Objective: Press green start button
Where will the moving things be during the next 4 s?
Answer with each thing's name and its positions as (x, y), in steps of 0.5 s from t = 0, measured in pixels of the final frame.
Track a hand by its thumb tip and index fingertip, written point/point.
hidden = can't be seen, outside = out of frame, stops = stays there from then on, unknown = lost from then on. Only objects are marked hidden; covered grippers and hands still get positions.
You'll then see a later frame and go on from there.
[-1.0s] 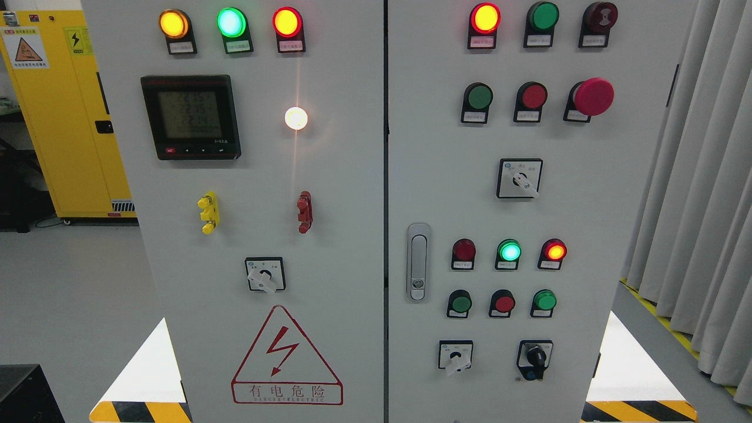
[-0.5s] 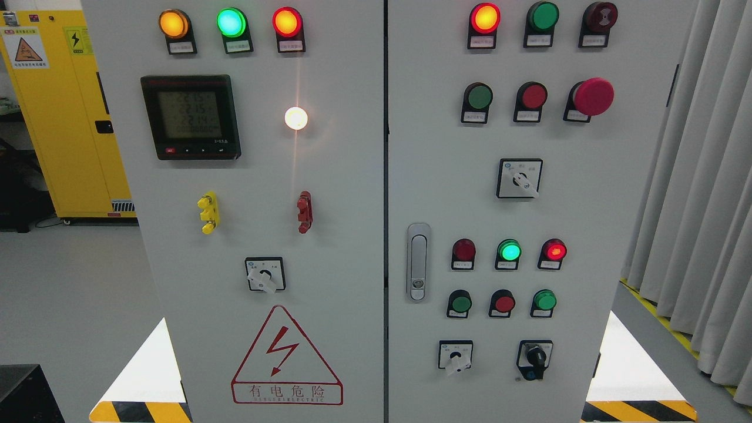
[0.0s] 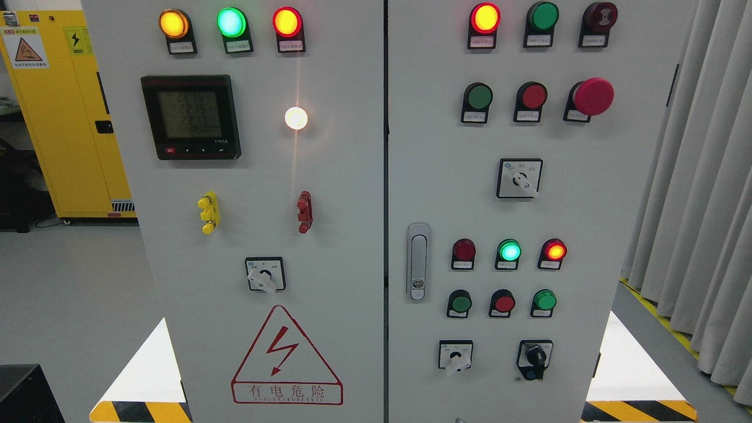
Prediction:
robot hand: (463, 422)/(457, 419) (456, 422)/(456, 389) (465, 403)/(469, 337) (472, 377)/(472, 315) (469, 368)/(466, 310) (468, 365)/(463, 308) (466, 363)/(461, 307) (466, 364)/(462, 308) (470, 365)/(468, 311)

